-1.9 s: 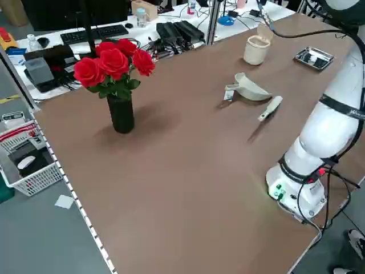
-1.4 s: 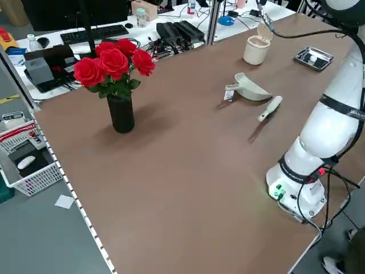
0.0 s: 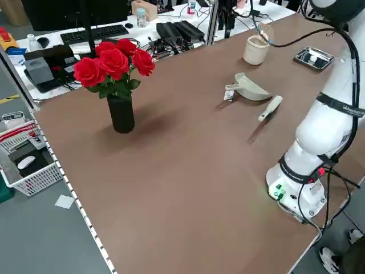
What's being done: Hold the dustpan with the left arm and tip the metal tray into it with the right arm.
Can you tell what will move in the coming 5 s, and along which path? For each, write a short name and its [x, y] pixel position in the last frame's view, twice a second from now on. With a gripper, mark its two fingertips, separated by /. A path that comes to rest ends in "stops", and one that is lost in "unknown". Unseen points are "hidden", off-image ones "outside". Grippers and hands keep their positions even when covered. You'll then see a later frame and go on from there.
robot's left gripper: [221, 30]/[227, 38] [224, 46]/[235, 55] [226, 60]/[238, 69] [226, 75]/[238, 83] [227, 83]/[239, 90] [226, 84]/[238, 91] [228, 86]/[237, 92] [229, 88]/[237, 92] [230, 88]/[236, 93] stops
robot's right gripper: [341, 5]/[337, 6] [330, 22]/[328, 23] [326, 36]/[323, 37] [323, 43]/[320, 44] [319, 48]/[317, 49] [318, 50]/[316, 51] stops

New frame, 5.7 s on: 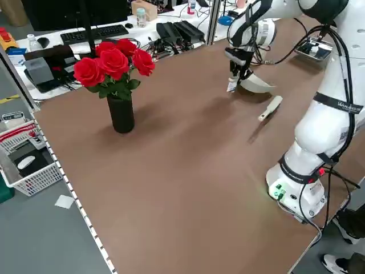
pale green dustpan: [253, 82] [272, 72] [281, 69] [289, 66] [292, 65] stops
metal tray: [314, 49] [315, 39] [312, 40] [309, 44] [307, 45] [307, 47] [306, 49] [306, 50] [306, 49] [306, 46] [306, 43]
white paper scrap: [314, 49] [316, 40] hidden hidden hidden hidden hidden hidden hidden hidden hidden
robot's left gripper: [234, 81]/[238, 84] [253, 71]/[257, 74] [268, 66]/[273, 68] [274, 69]/[278, 71] [274, 66]/[278, 68] stops
robot's right gripper: [318, 41]/[318, 41] [320, 32]/[320, 32] [322, 20]/[322, 20] [321, 18]/[321, 18] [320, 21]/[320, 21] [320, 16]/[319, 16] [323, 15]/[322, 15] [323, 11]/[323, 11] [324, 5]/[323, 6] [322, 2]/[321, 3] outside

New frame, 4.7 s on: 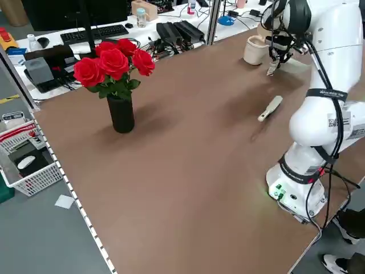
pale green dustpan: [291, 63] [291, 63] [291, 63] [291, 63] [290, 63] [289, 62] [283, 60] [277, 58] [272, 54] [267, 43] [258, 38]
robot's left gripper: [273, 65]/[278, 67] [273, 65]/[278, 67] [273, 65]/[278, 67] [273, 65]/[277, 67] [272, 65]/[276, 67] [272, 63]/[276, 65] [270, 60]/[275, 62] [260, 58]/[265, 60] [251, 56]/[256, 58] [246, 41]/[251, 43] [239, 38]/[244, 40]
robot's right gripper: outside/[322, 0] outside outside outside outside outside outside outside [333, 16]/[333, 16] [328, 31]/[328, 31] [324, 46]/[324, 46]

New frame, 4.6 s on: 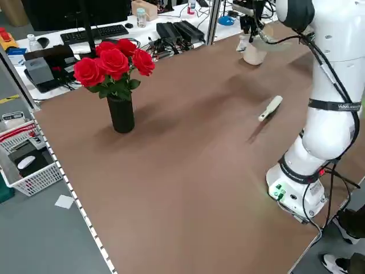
pale green dustpan: [266, 41] [257, 37] [256, 34] [256, 31] [256, 29] [250, 23] [246, 21] stops
robot's left gripper: [246, 39]/[251, 41] [237, 38]/[242, 40] [242, 44]/[246, 45] [239, 35]/[244, 37] [235, 27]/[240, 29] [227, 23]/[232, 26] [225, 15]/[229, 19] [234, 15]/[237, 19] [233, 17]/[236, 22] [230, 15]/[233, 20] [232, 14]/[235, 19]
robot's right gripper: [327, 35]/[327, 35] [324, 48]/[324, 47] [321, 50]/[321, 50] [320, 52]/[320, 52] [320, 52]/[319, 51] [321, 45]/[319, 42] [327, 27]/[324, 24] [336, 3]/[332, 3] outside stops

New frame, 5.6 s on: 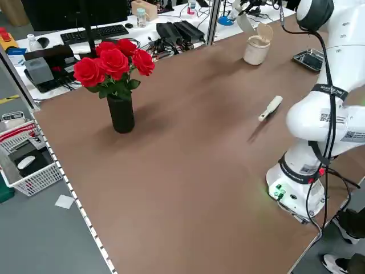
pale green dustpan: [245, 22] [246, 22] [248, 22] [249, 23] [249, 23] [250, 22] [250, 22] [251, 21] [251, 22] [252, 20] [254, 17]
robot's left gripper: [236, 9]/[239, 15] [239, 7]/[241, 13] [241, 7]/[242, 13] [243, 7]/[244, 12] [245, 5]/[246, 10] [245, 3]/[246, 9] [245, 1]/[246, 8] outside/[247, 6] [250, 0]/[250, 6] [249, 2]/[249, 8] outside/[251, 3]

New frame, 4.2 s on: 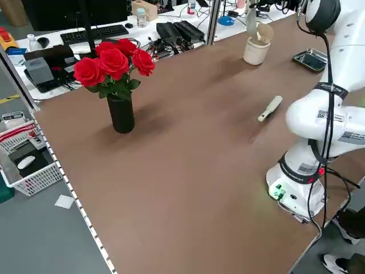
pale green dustpan: [252, 22] [253, 19] [251, 16] [237, 16] [239, 37] [242, 55] [245, 72] [248, 90] stops
robot's left gripper: [249, 1]/[249, 7] [249, 2]/[249, 7] outside [226, 1]/[229, 6] [226, 25]/[229, 29] [225, 62]/[229, 66] [225, 82]/[230, 85] [230, 88]/[234, 91] [228, 87]/[233, 90] stops

